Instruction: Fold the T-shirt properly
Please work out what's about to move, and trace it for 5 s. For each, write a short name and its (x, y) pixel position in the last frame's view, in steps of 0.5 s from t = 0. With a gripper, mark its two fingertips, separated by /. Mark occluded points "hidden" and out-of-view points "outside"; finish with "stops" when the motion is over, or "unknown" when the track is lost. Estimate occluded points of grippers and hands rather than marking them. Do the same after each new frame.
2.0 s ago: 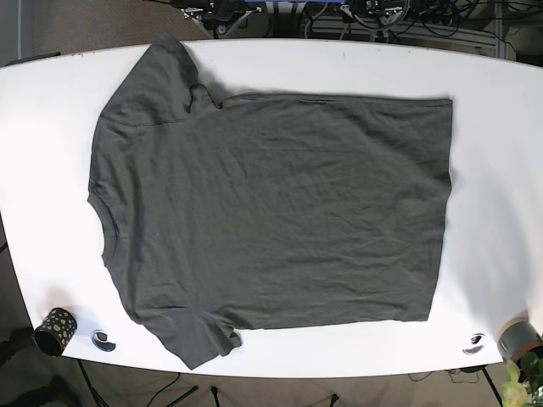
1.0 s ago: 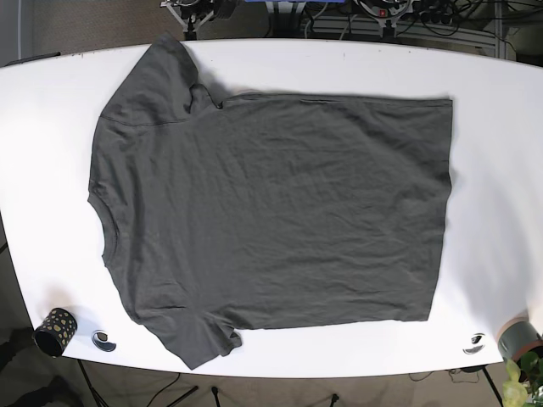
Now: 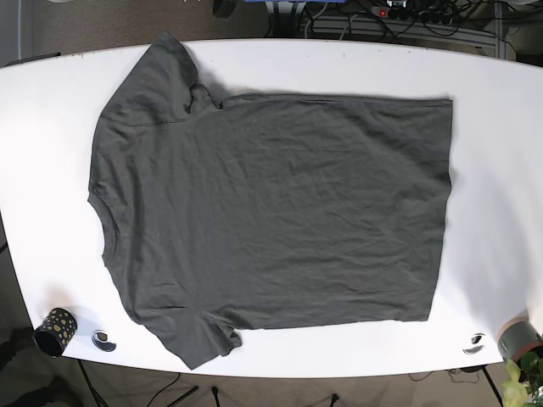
robot's left gripper: outside outside outside (453, 25)/(417, 24) (459, 68)/(419, 69) (453, 86)/(414, 85) (451, 92)/(412, 91) (453, 95)/(414, 92) (453, 93)/(416, 91) (464, 95)/(426, 94) (486, 91)/(453, 96)
robot's right gripper: outside outside outside (185, 20)/(180, 21) (187, 69)/(182, 69) (204, 90)/(171, 90) (159, 100)/(137, 92) (124, 106)/(110, 93) (128, 83)/(117, 68) (160, 80)/(149, 66) (157, 79)/(157, 79)

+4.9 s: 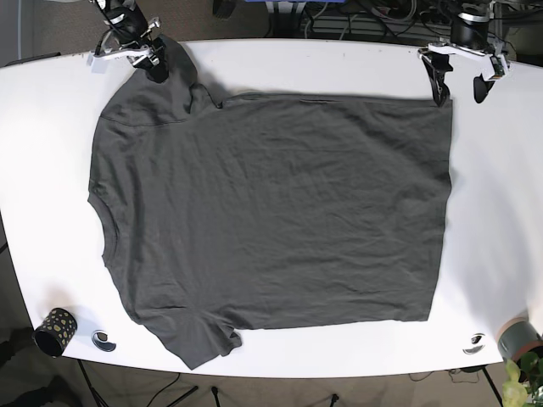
dark grey T-shirt: (260, 207) (260, 207) (260, 207) (260, 207) (260, 207) (263, 204) (272, 198) (285, 183) (283, 195) (283, 206) (284, 218)
robot's left gripper: (479, 95)/(444, 97) (495, 98)/(466, 107) (478, 94)/(450, 102) (459, 104)/(432, 110) (440, 111)/(434, 113) (437, 113)/(435, 113) (454, 92)/(453, 92) (464, 86)/(463, 86) (467, 133)/(466, 133) (472, 169)/(471, 169) (475, 196)/(474, 196)
robot's right gripper: (159, 81)/(155, 76) (157, 80)/(157, 80) (158, 83)/(158, 82) (158, 82)/(158, 82) (158, 82)/(158, 82) (158, 83)/(158, 82) (172, 75)/(172, 74) (188, 61)/(187, 61) (179, 119)/(179, 119) (168, 166)/(168, 166) (156, 204)/(156, 204)

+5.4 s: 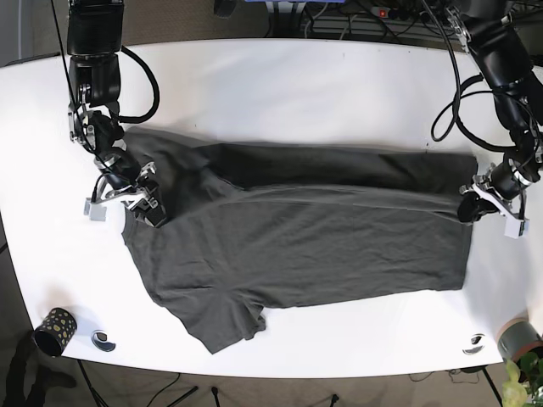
robot's left gripper: (466, 220)/(465, 220) (474, 233)/(464, 232) (489, 214)/(457, 212) (483, 202)/(451, 193) (474, 193)/(450, 188) (470, 185)/(460, 183) (478, 181)/(469, 178) (480, 177)/(470, 174) stops
robot's right gripper: (157, 225)/(157, 225) (146, 241)/(141, 235) (134, 216)/(118, 204) (139, 167)/(124, 160) (150, 162)/(134, 157) (143, 157)/(138, 156) (116, 156)/(112, 155) (134, 162)/(110, 157) (134, 164)/(120, 159) (110, 167)/(106, 165) (111, 175)/(88, 170)

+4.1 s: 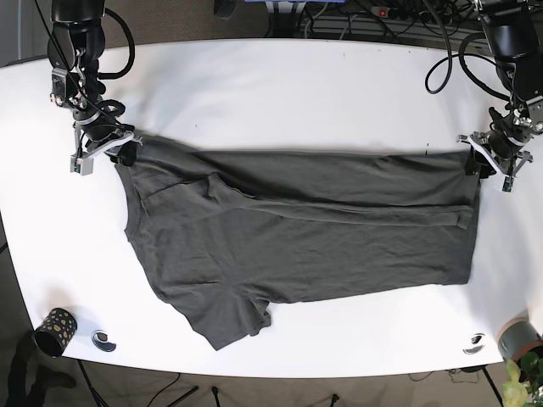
dark grey T-shirt: (288, 228) (288, 226) (288, 224) (288, 223) (288, 223) (288, 223) (288, 223) (289, 222) (292, 209) (297, 178) (300, 153)
robot's left gripper: (479, 175)/(469, 172) (479, 175)/(469, 172) (479, 175)/(469, 172) (501, 180)/(474, 173) (498, 167)/(472, 162) (495, 167)/(473, 164) (490, 163)/(466, 159) (468, 164)/(465, 164) (471, 151)/(470, 151) (488, 124)/(487, 124) (492, 102)/(491, 101)
robot's right gripper: (127, 164)/(121, 162) (102, 169)/(98, 168) (120, 174)/(94, 169) (136, 160)/(110, 153) (126, 158)/(115, 155) (129, 157)/(119, 155) (129, 159)/(119, 156) (134, 161)/(124, 159) (131, 150)/(129, 149) (129, 108)/(128, 107) (141, 72)/(140, 72)

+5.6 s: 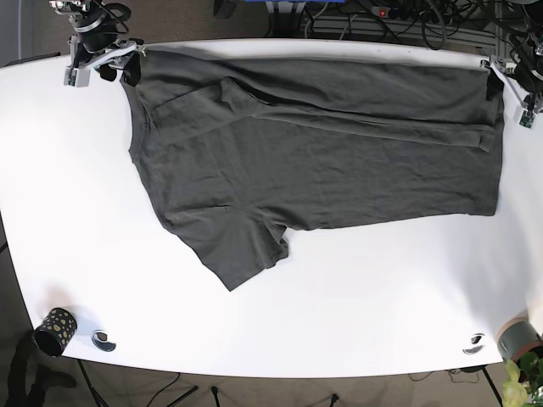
robot's left gripper: (521, 117)/(492, 104) (483, 130)/(454, 114) (474, 107)/(454, 96) (473, 108)/(453, 98) (474, 108)/(453, 98) (474, 108)/(454, 98) (474, 108)/(454, 98) (484, 127)/(458, 115) (495, 147)/(463, 133) (513, 172)/(481, 162) (513, 171)/(481, 161)
robot's right gripper: (130, 86)/(111, 81) (172, 121)/(153, 118) (163, 126)/(140, 126) (179, 131)/(156, 132) (167, 136)/(165, 136) (165, 154)/(163, 154) (158, 169)/(156, 169) (169, 174)/(142, 175) (168, 191)/(141, 191) (162, 227)/(136, 224) (168, 234)/(144, 232)

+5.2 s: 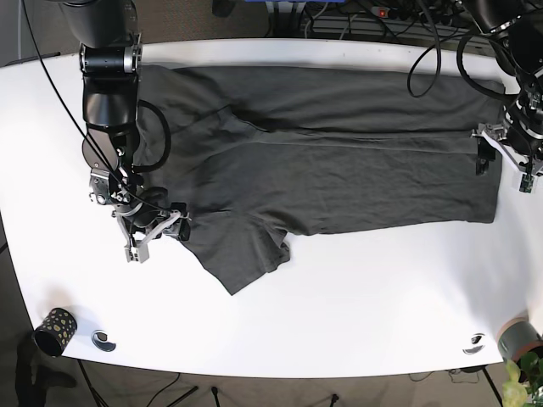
robot's left gripper: (515, 182)/(483, 173) (528, 197)/(497, 196) (502, 211)/(474, 213) (499, 219)/(472, 222) (487, 218)/(486, 218) (498, 223)/(497, 223) (503, 214)/(502, 214) (509, 205)/(508, 205) (510, 208)/(509, 208) (503, 206)/(502, 206) (503, 207)/(502, 207)
robot's right gripper: (182, 235)/(158, 233) (196, 231)/(182, 231) (195, 229)/(191, 229) (193, 229)/(189, 229) (193, 230)/(189, 230) (184, 232)/(180, 232) (173, 230)/(168, 230) (175, 223)/(170, 224) (181, 224)/(162, 227) (190, 229)/(160, 231) (180, 227)/(179, 227)

